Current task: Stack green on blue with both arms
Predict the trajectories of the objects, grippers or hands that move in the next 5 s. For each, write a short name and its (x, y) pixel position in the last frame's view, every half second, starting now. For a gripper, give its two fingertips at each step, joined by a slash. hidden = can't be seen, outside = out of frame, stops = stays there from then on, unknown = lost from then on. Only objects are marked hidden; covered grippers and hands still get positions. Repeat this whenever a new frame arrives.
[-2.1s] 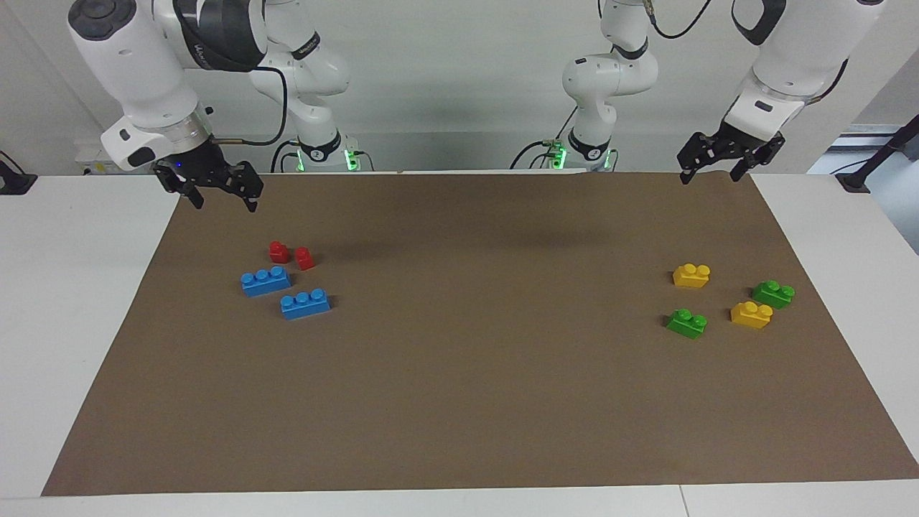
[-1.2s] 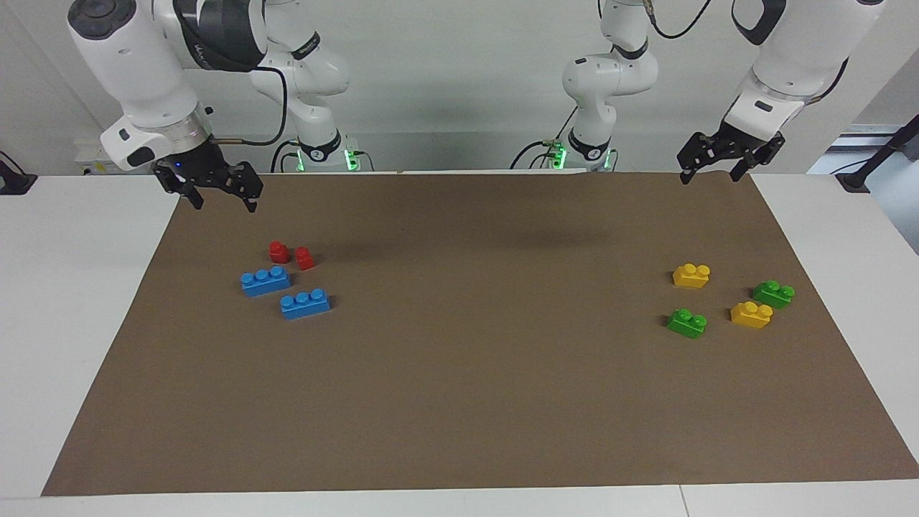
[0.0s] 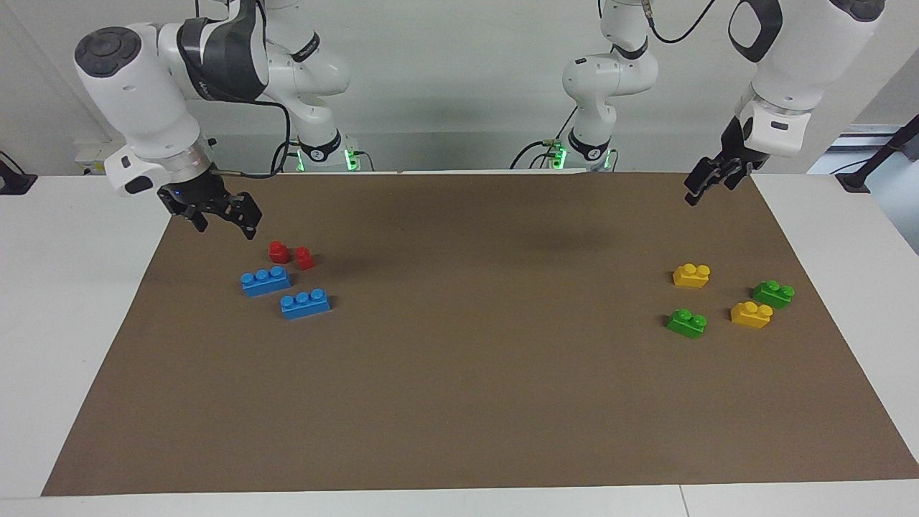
robot's left gripper: (694, 200)/(730, 185) (701, 236)/(726, 214) (702, 280)/(717, 253) (711, 305)/(716, 274) (712, 324)/(713, 291) (710, 340)/(712, 307) (705, 346)/(707, 314) (700, 348)/(702, 316) (694, 346)/(696, 314) (693, 343)/(695, 321) (692, 339)/(694, 327)
robot's right gripper: (206, 227)/(251, 233) (214, 249)/(254, 263) (249, 256)/(266, 285) (261, 270)/(265, 305) (269, 282)/(271, 318) (278, 289)/(280, 325) (286, 294)/(289, 328) (288, 293)/(294, 326) (292, 297)/(296, 327) (293, 303)/(296, 322) (295, 307)/(296, 319)

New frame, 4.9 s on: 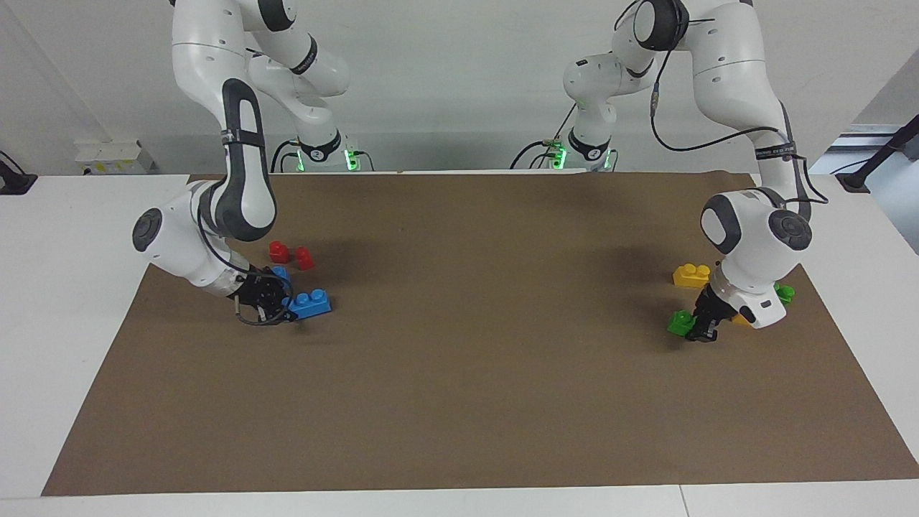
blue three-stud brick: (306, 303) (329, 300) (395, 284) (434, 281) (460, 281) (465, 280) (472, 279) stops
green two-stud brick: (686, 323) (682, 323) (685, 297) (656, 268) (585, 247) (544, 238) (524, 237) (505, 242) (493, 247) (490, 252) (486, 259)
robot's left gripper: (693, 339)/(694, 327) (689, 339)/(690, 327) (694, 313)/(695, 301) (656, 278)/(655, 265) (596, 261)/(594, 248) (557, 252)/(555, 239) (537, 250)/(534, 239) (519, 255)/(517, 243) (501, 261)/(500, 250) (502, 267)/(501, 256) (495, 277)/(495, 266)
robot's right gripper: (294, 307)/(296, 319) (315, 302)/(316, 314) (379, 285)/(380, 298) (425, 282)/(425, 295) (446, 280)/(447, 292) (449, 280)/(450, 292) (461, 277)/(460, 289) stops

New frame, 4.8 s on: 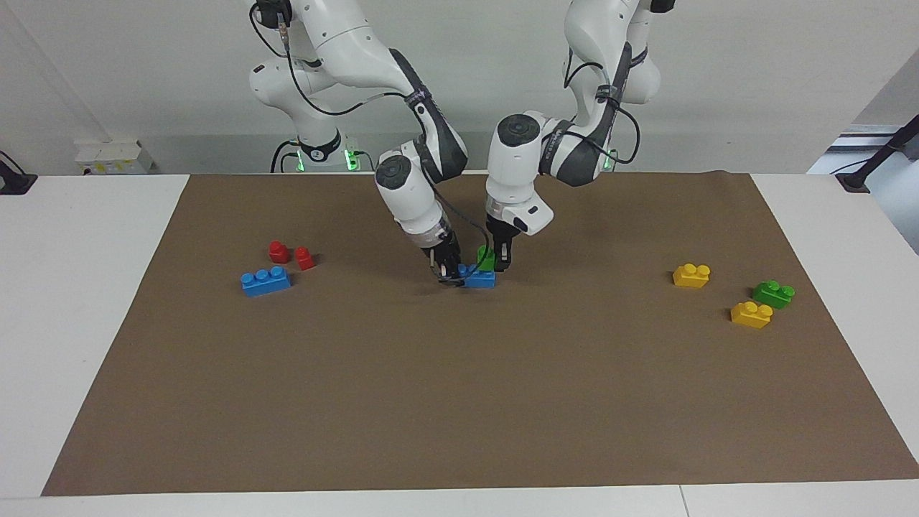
robot's left gripper: (499, 272)/(498, 261) (495, 277)/(494, 266) (488, 276)/(488, 265) (489, 278)/(488, 268) (489, 280)/(488, 269) (501, 292)/(501, 266) (534, 298)/(535, 267) (566, 300)/(572, 269) (609, 295)/(627, 266) (642, 284)/(672, 262) (669, 269)/(709, 255)
robot's right gripper: (463, 274)/(462, 286) (462, 274)/(462, 286) (463, 274)/(462, 286) (463, 274)/(462, 286) (463, 274)/(462, 285) (462, 275)/(462, 286) (462, 275)/(462, 286) (462, 275)/(461, 286) (459, 273)/(458, 290) (448, 270)/(444, 301) (407, 279)/(407, 311)

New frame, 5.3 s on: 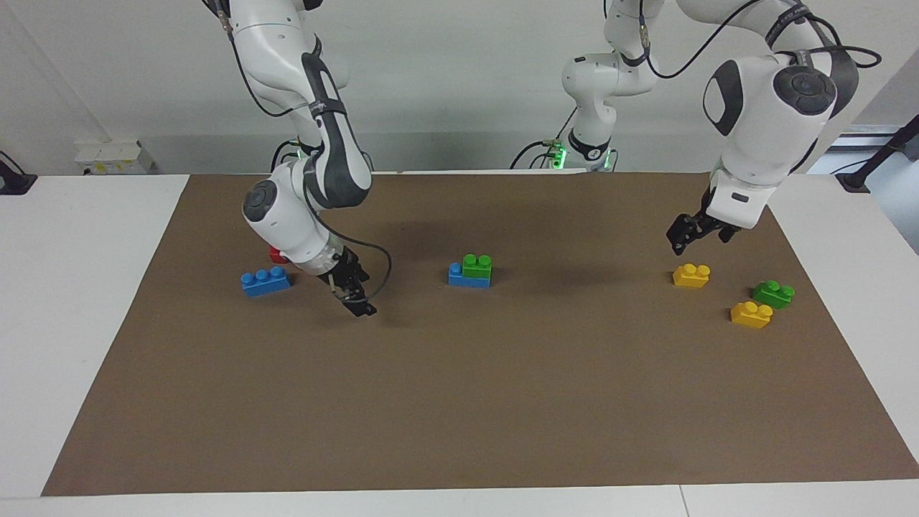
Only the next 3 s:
robot's left gripper: (680, 249)/(723, 237) (679, 205)/(726, 199) (676, 194)/(720, 191) (681, 188)/(726, 185) stops
robot's right gripper: (367, 282)/(373, 313) (322, 276)/(340, 302) (270, 264)/(302, 280) (217, 220)/(257, 227) (196, 201)/(243, 206) (183, 203)/(233, 207) (183, 203)/(232, 208)

